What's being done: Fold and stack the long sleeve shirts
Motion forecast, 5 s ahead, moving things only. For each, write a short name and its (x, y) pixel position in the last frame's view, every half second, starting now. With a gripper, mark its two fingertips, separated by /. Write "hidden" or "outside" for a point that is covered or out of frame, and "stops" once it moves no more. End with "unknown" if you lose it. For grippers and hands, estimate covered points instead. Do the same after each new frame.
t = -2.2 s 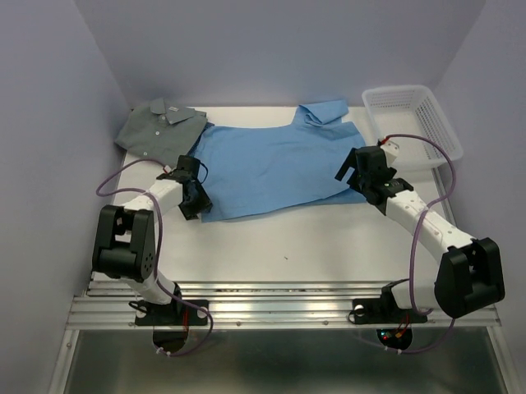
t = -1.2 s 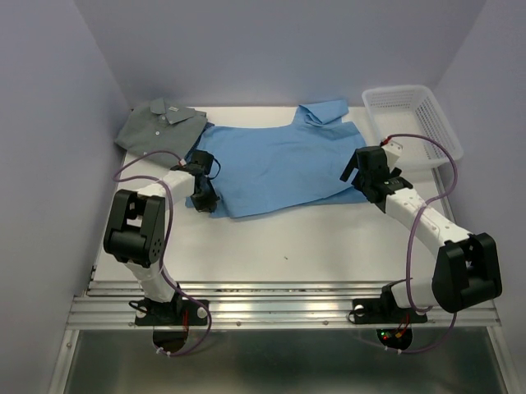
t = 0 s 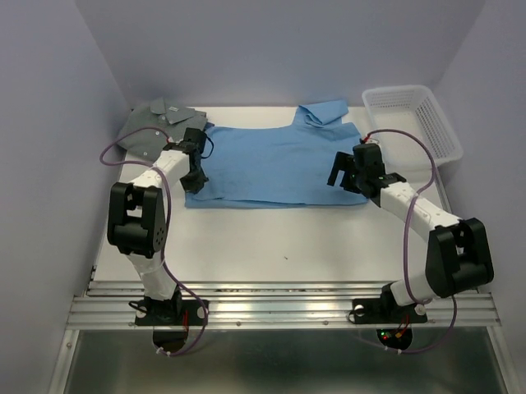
light blue long sleeve shirt: (282, 163) (283, 163) (291, 170) (296, 189) (294, 207) stops
robot's left gripper: (195, 191)/(195, 191) (183, 198)/(206, 188) (210, 181)/(233, 172) (216, 214)/(239, 205) (207, 204)/(232, 195) (196, 155)/(220, 146) (202, 160)/(223, 153) (212, 171)/(212, 171) (209, 152)/(209, 152) (202, 167)/(219, 161) (212, 171)/(212, 171)
robot's right gripper: (331, 179)/(356, 186) (320, 194)/(344, 200) (329, 191)/(354, 198) (341, 223)/(364, 236) (344, 203)/(369, 217) (329, 138)/(355, 144) (324, 140)/(347, 143) (332, 144)/(334, 144) (344, 125)/(345, 125) (357, 145)/(357, 145) (354, 178)/(354, 178)

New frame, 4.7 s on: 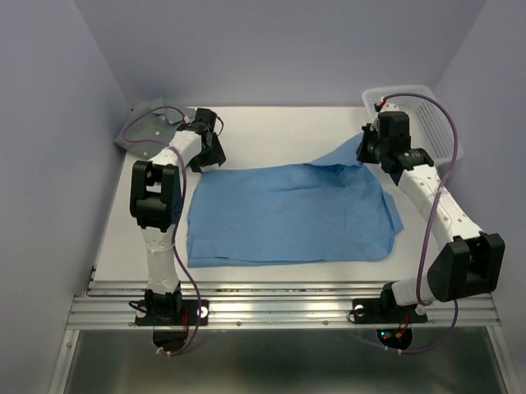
light blue long sleeve shirt: (296, 209) (295, 204) (295, 207) (293, 220) (294, 226) (296, 229) (296, 230) (297, 222) (298, 210) (298, 205) (298, 205)
robot's left gripper: (201, 172)/(218, 165) (212, 169)/(212, 169) (210, 164)/(210, 164) (209, 190)/(209, 190) (197, 202)/(214, 194) (190, 176)/(214, 162) (213, 192)/(236, 182) (203, 195)/(224, 183) (202, 182)/(223, 170) (266, 173)/(293, 181) (338, 225)/(353, 250)
robot's right gripper: (359, 151)/(359, 151) (360, 170)/(360, 170) (367, 131)/(367, 131) (367, 200)/(367, 200) (351, 244)/(364, 252) (353, 204)/(380, 216) (338, 194)/(363, 203) (332, 194)/(356, 203) (331, 174)/(354, 182) (367, 164)/(392, 177) (386, 179)/(412, 195)

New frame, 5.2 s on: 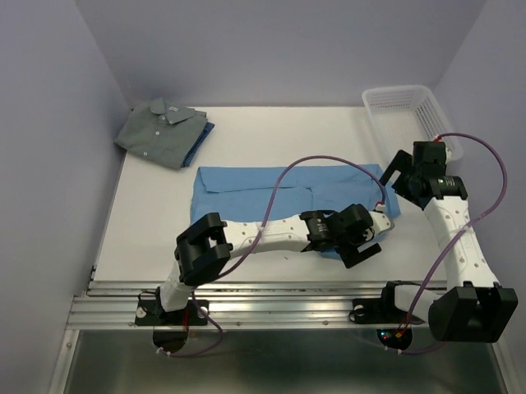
robot's left gripper: (344, 231)/(357, 257) (347, 246)/(358, 271) (349, 251)/(350, 253) (348, 234)/(348, 234) (312, 173)/(312, 173) (277, 176)/(277, 176) (261, 189)/(268, 188) (236, 183)/(262, 178) (280, 165)/(304, 172) (275, 179)/(295, 185) (267, 175)/(267, 175)
robot's right gripper: (386, 181)/(412, 197) (385, 182)/(411, 197) (384, 185)/(411, 200) (385, 184)/(412, 199) (380, 182)/(406, 197) (373, 183)/(398, 196) (371, 181)/(396, 194) (369, 181)/(394, 193) stops

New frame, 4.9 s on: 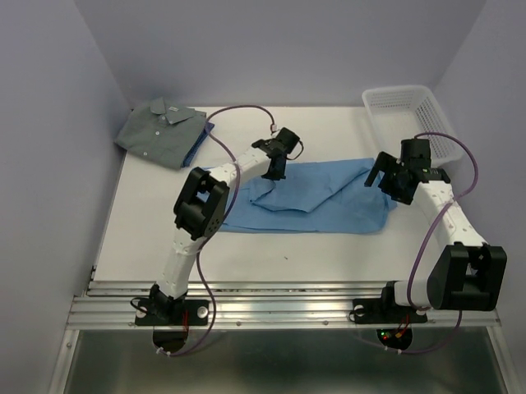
light blue long sleeve shirt: (293, 198) (293, 196) (293, 197) (293, 197) (293, 197) (293, 197) (293, 197) (290, 197) (278, 196) (273, 201) (275, 201)
robot's left gripper: (272, 178)/(272, 178) (245, 168)/(254, 167) (226, 180)/(251, 178) (229, 187)/(255, 190) (211, 190)/(235, 188) (183, 194)/(205, 184) (223, 163)/(249, 160) (224, 179)/(248, 179) (185, 190)/(207, 184) (152, 206)/(173, 196) (141, 182)/(162, 163)
robot's right gripper: (367, 184)/(392, 196) (365, 184)/(390, 196) (364, 184)/(389, 196) (363, 185)/(387, 197) (363, 186)/(387, 197) (362, 186)/(387, 198) (349, 178)/(373, 188) (308, 161)/(330, 165) (316, 172)/(339, 176) (319, 172)/(343, 177) (332, 165)/(355, 172)

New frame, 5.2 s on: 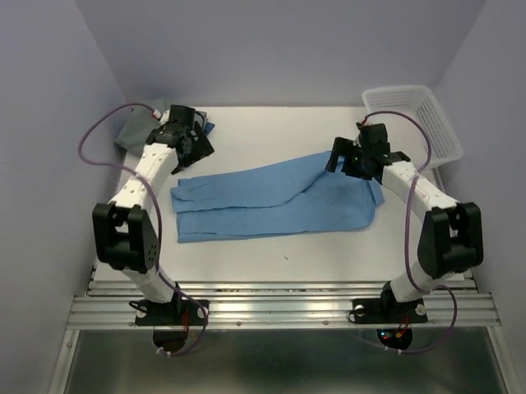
light blue long sleeve shirt: (279, 200) (267, 196) (264, 192) (274, 193) (274, 193) (274, 193) (276, 187) (279, 173) (279, 161) (279, 157) (278, 156)
robot's left gripper: (181, 168)/(205, 154) (205, 185)/(227, 177) (231, 231)/(255, 224) (232, 222)/(258, 216) (199, 257)/(225, 247) (214, 260)/(224, 257) (225, 258)/(225, 258) (241, 200)/(241, 200) (252, 148)/(252, 148) (253, 141)/(253, 141) (240, 149)/(261, 138)
robot's right gripper: (326, 168)/(350, 173) (325, 212)/(348, 220) (299, 143)/(320, 147) (301, 146)/(323, 148) (256, 273)/(272, 249) (264, 286)/(277, 263) (276, 274)/(276, 274) (284, 221)/(284, 221) (302, 167)/(302, 167) (299, 157)/(299, 157) (288, 160)/(309, 146)

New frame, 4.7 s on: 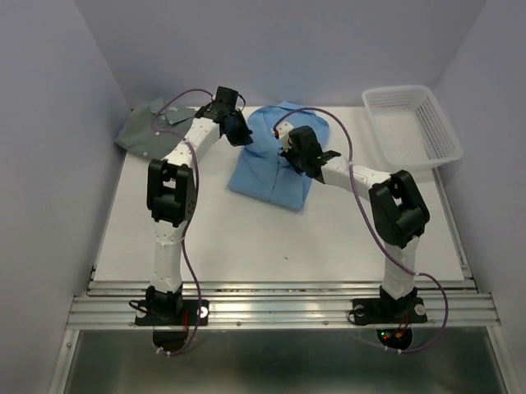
light blue long sleeve shirt: (279, 156) (278, 157) (279, 157) (285, 160) (289, 167) (292, 172) (300, 191) (312, 204) (313, 206) (315, 206) (317, 202)
robot's left gripper: (252, 142)/(252, 142) (232, 154)/(254, 144) (208, 193)/(230, 179) (248, 209)/(267, 195) (265, 213)/(281, 198) (255, 213)/(270, 197) (218, 195)/(233, 179) (243, 224)/(263, 211) (232, 220)/(252, 204) (271, 253)/(294, 242) (282, 243)/(282, 243)
robot's right gripper: (298, 159)/(298, 159) (280, 159)/(303, 145) (252, 180)/(269, 173) (259, 179)/(275, 176) (265, 178)/(281, 186) (273, 176)/(288, 190) (255, 185)/(271, 197) (275, 171)/(297, 179) (289, 183)/(314, 189) (315, 182)/(341, 191) (314, 189)/(341, 194)

